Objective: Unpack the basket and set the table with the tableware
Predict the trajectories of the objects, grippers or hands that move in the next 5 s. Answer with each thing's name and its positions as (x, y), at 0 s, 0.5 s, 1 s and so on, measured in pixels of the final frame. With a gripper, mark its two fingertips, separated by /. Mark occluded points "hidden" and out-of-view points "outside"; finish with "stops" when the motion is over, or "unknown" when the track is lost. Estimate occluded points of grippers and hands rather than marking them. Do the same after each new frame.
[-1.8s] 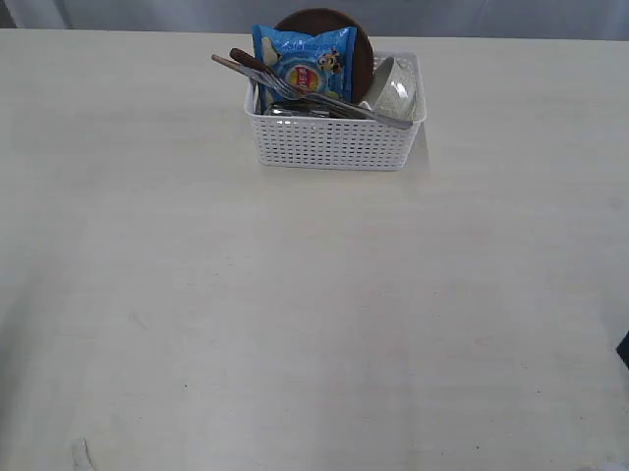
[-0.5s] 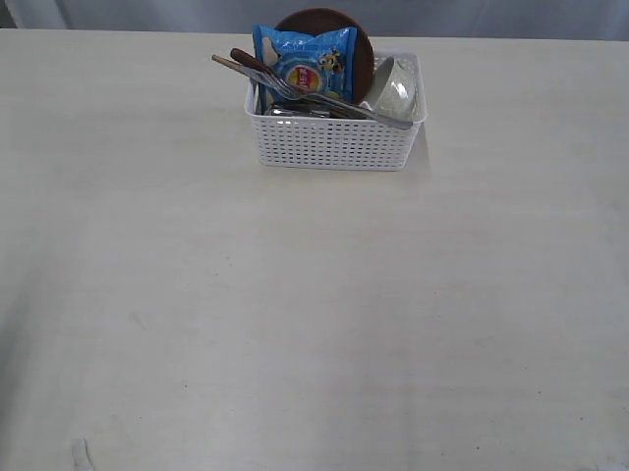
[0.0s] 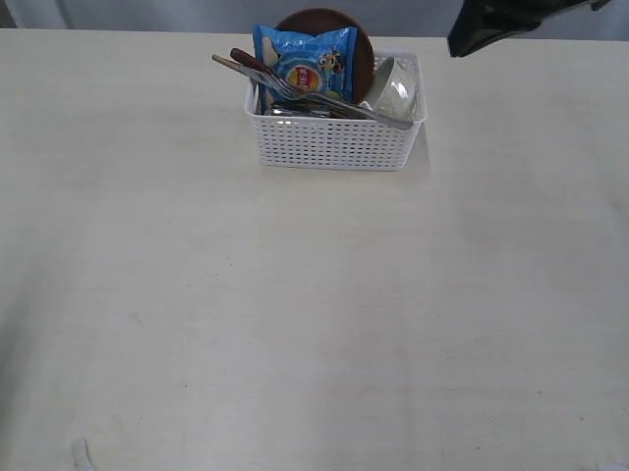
metal fork: (336, 101) (336, 101) (336, 101) (336, 101) (336, 102) (336, 102) (337, 81) (292, 70) (211, 148) (156, 192) (153, 212)
robot's right gripper: (451, 47)/(451, 47) (359, 34)/(359, 34) (302, 50)/(302, 50) (302, 72)/(323, 65) (292, 91)/(313, 83) (300, 108)/(321, 99) (310, 93)/(314, 92) (270, 42)/(274, 40) (178, 153)/(184, 151) (117, 190)/(124, 187) (166, 185)/(172, 185)

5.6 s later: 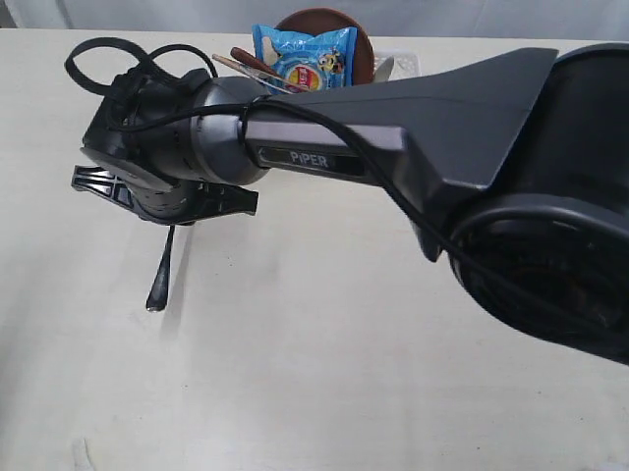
metal fork: (169, 234) (155, 257) (140, 280) (135, 289) (135, 286) (150, 277) stops
robot's right gripper: (173, 212)/(178, 213) (155, 234)/(161, 234) (142, 266)/(148, 267) (141, 267)/(147, 267) (138, 265)/(144, 266) (156, 256)/(161, 257) (127, 254)/(177, 259) (124, 276)/(176, 281) (109, 298)/(158, 302) (101, 306)/(152, 309) (114, 236)/(169, 226)

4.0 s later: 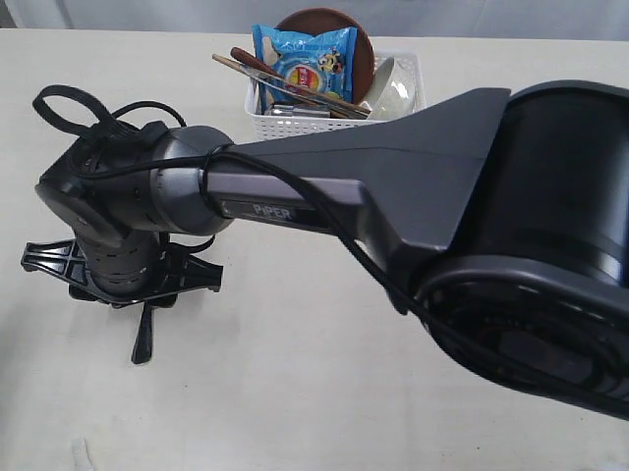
metal table knife: (297, 89) (297, 89) (297, 89) (297, 89) (297, 89) (296, 88) (295, 87) (300, 69) (308, 41) (284, 39) (173, 100)
robot's right gripper: (109, 298)/(158, 302) (101, 306)/(152, 309) (114, 236)/(169, 226) (233, 39)/(277, 7) (285, 69)/(314, 39) (271, 93)/(297, 64) (271, 93)/(283, 77) (284, 50)/(285, 49) outside outside outside

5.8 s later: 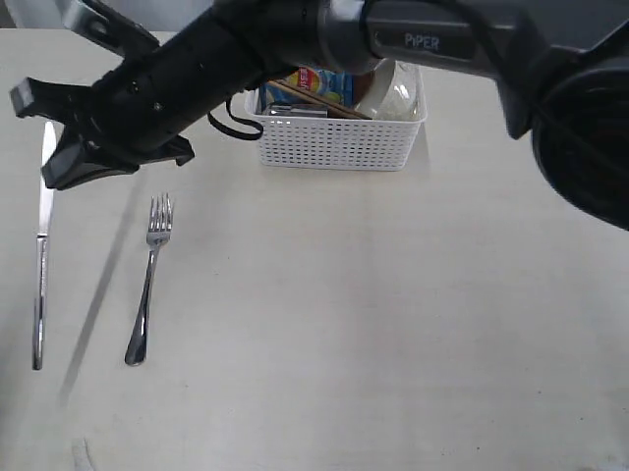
metal table knife: (42, 245) (88, 260) (99, 267) (103, 260) (106, 270) (115, 272) (113, 276) (107, 281) (111, 282) stops
robot's right gripper: (42, 176)/(43, 177) (99, 197)/(100, 197) (111, 208)/(112, 208) (116, 202)/(117, 203) (118, 215)/(119, 215) (120, 208)/(121, 208) (131, 216)/(132, 216) (118, 223)/(119, 223) (119, 223)/(129, 227) (98, 215)/(126, 226) (95, 269)/(95, 268)

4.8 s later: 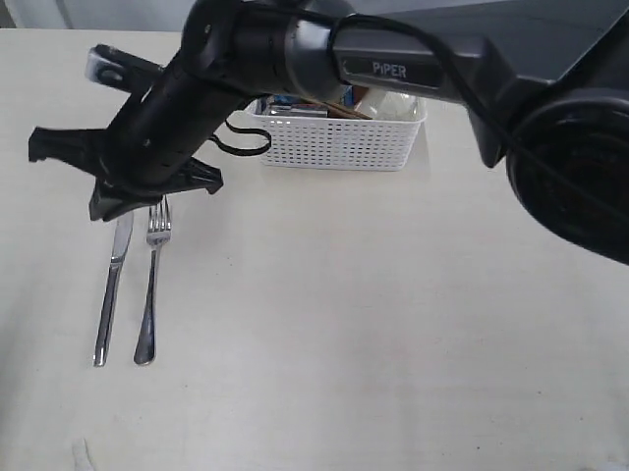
robot's right gripper: (89, 217)/(97, 217) (119, 284)/(119, 284) (118, 320)/(118, 320) (105, 326)/(105, 326) (147, 275)/(147, 275) (172, 298)/(172, 298) (157, 314)/(157, 314) (145, 260)/(145, 260) (263, 76)/(263, 76) (341, 6)/(341, 6) (293, 41)/(293, 41)

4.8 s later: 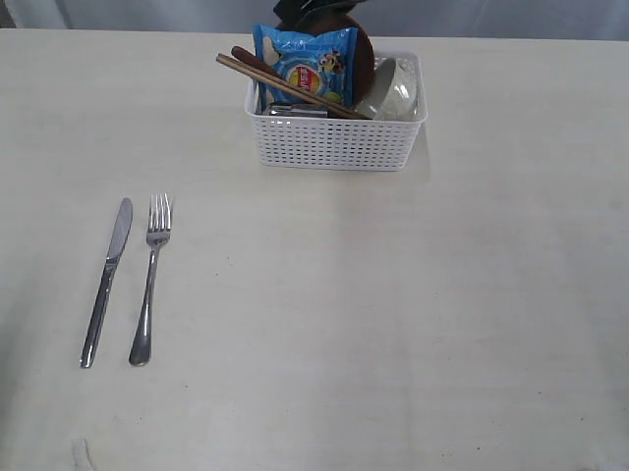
dark wooden spoon: (291, 83) (291, 83) (291, 83) (290, 84) (289, 86) (282, 84) (271, 62) (266, 30) hidden hidden hidden
wooden chopstick: (294, 87) (294, 87) (294, 87) (294, 88) (294, 89) (287, 85) (280, 62) (282, 39) hidden hidden hidden
wooden chopstick: (292, 90) (292, 90) (292, 90) (292, 91) (292, 91) (286, 87) (284, 69) (297, 61) (318, 57) (312, 70) (282, 94)
white plastic basket: (335, 115) (335, 115) (335, 115) (335, 115) (335, 115) (326, 121) (322, 127) stops
robot's right gripper: (296, 23)/(296, 23) (292, 72)/(292, 72) (260, 84)/(281, 58) (261, 95)/(283, 70) (262, 100)/(284, 77) (255, 97)/(266, 85) (250, 76)/(256, 69) (238, 10)/(242, 5) outside outside outside

